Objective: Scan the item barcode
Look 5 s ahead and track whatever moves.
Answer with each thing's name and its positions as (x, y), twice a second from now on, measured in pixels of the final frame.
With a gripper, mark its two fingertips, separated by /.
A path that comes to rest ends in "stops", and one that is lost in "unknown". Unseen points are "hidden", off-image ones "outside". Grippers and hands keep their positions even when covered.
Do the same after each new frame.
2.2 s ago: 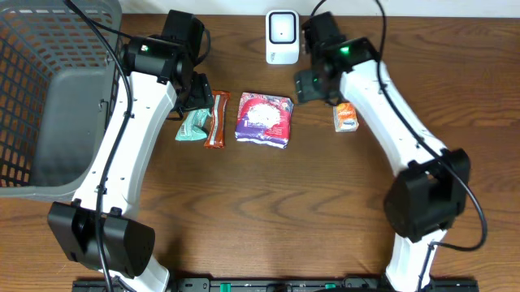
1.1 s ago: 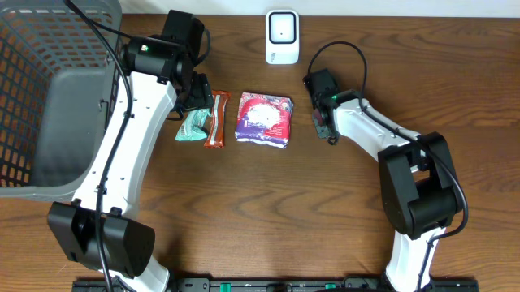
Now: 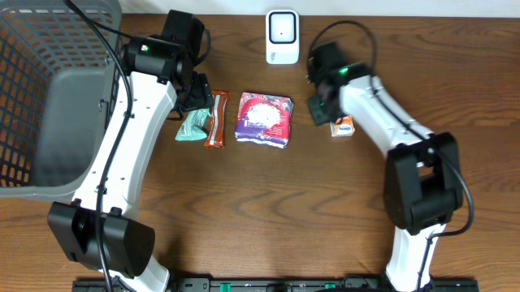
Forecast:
small orange and white packet: (341, 121) (339, 121) (338, 121) (338, 121) hidden (333, 120) (322, 118) (344, 129) (333, 122) (323, 114) hidden
robot's right gripper: (320, 116)/(336, 111) (340, 125)/(341, 125) (319, 104)/(319, 104) (319, 120)/(338, 117) (327, 126)/(344, 121) (322, 116)/(322, 116) (323, 121)/(323, 121) (366, 110)/(381, 118) (343, 132)/(357, 135) (327, 122)/(327, 122) (319, 74)/(319, 74)

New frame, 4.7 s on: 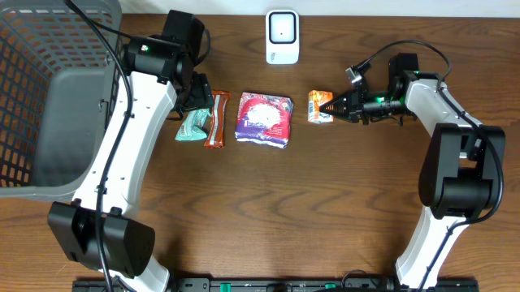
small orange and white packet: (320, 107) hidden hidden hidden (491, 110) (486, 103) (481, 97) stops
purple and pink pouch: (264, 119) (264, 119) (264, 119) (264, 119) (264, 119) (264, 119) (264, 119) (293, 109) (329, 106) (353, 122) (361, 127)
robot's right gripper: (322, 110)/(322, 110) (313, 14)/(313, 14) (293, 27)/(293, 27) (379, 19)/(379, 19) (485, 73)/(509, 80) (408, 63)/(426, 72) (285, 113)/(307, 118) (289, 121)/(289, 121) (352, 94)/(352, 94) (311, 112)/(311, 112) (331, 107)/(355, 102)

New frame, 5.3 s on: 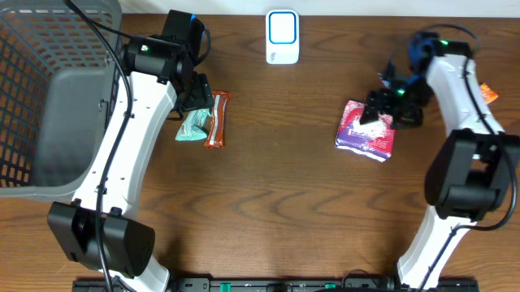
purple and pink pouch: (366, 131) (361, 127) (358, 122) (358, 122) (358, 121) (354, 117) (342, 119) (314, 123) (294, 125) (305, 121) (316, 117)
robot's right gripper: (362, 123)/(390, 128) (367, 130)/(368, 130) (365, 107)/(366, 107) (371, 109)/(404, 116) (370, 122)/(383, 129) (373, 109)/(373, 109) (340, 111)/(341, 111) (294, 94)/(323, 85) (321, 99)/(349, 98) (303, 99)/(327, 100) (302, 116)/(302, 116)

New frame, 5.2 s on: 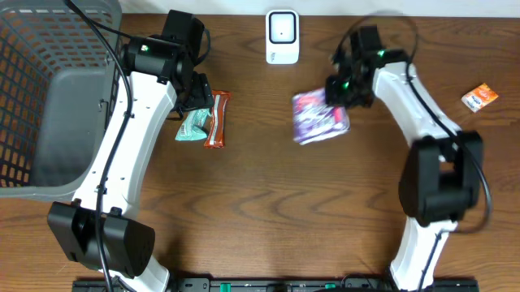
purple and pink pouch: (320, 115) (348, 112) (308, 127) (307, 124) (304, 105) (297, 26) (297, 26) (466, 77) (479, 108) stops
robot's right gripper: (332, 99)/(333, 99) (351, 97)/(353, 96) (291, 86)/(327, 77) (316, 109)/(341, 110) (311, 116)/(311, 116) (307, 27)/(307, 27) (308, 29)/(309, 29) (478, 82)/(478, 82) (489, 82)/(502, 102) (365, 41)/(389, 60) (303, 68)/(337, 76)

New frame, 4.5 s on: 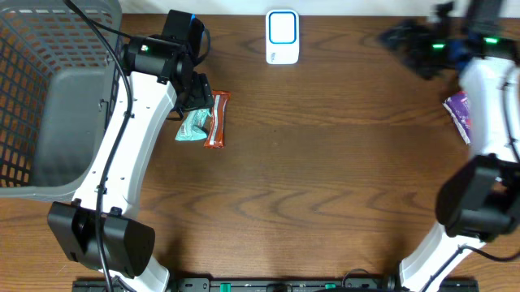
red-orange snack bar: (217, 119) (217, 119) (217, 119) (217, 119) (217, 119) (218, 120) (224, 124) (229, 128) (229, 128) (238, 131) (263, 141)
robot's left gripper: (151, 107)/(195, 100) (151, 107)/(195, 100) (188, 98)/(229, 88) (207, 94)/(247, 97) (216, 124)/(244, 125) (212, 123)/(233, 124) (235, 133)/(237, 133) (268, 132)/(285, 133) (205, 120)/(240, 122) (227, 132)/(245, 132) (269, 149)/(270, 149)
robot's right gripper: (365, 41)/(389, 60) (303, 68)/(337, 76) (370, 69)/(406, 82) (385, 69)/(421, 84) stops

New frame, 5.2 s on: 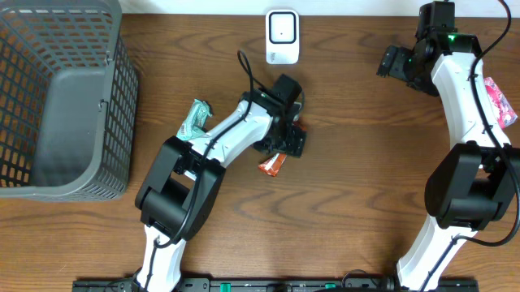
red-orange snack bar: (284, 149) (279, 145) (279, 145) (279, 145) (279, 145) (279, 145) (287, 142) (325, 125) (322, 126) (310, 131) (310, 131)
robot's left gripper: (275, 146)/(300, 152) (221, 102)/(258, 100) (178, 105)/(216, 99) (172, 106)/(210, 100) stops
robot's right gripper: (385, 69)/(421, 84) (385, 66)/(422, 81) (358, 61)/(387, 82) (309, 99)/(342, 113) (287, 124)/(307, 139) (276, 132)/(298, 153) (281, 143)/(281, 143) (338, 107)/(338, 107) (308, 127)/(322, 125) (301, 93)/(325, 91) (295, 103)/(317, 101)

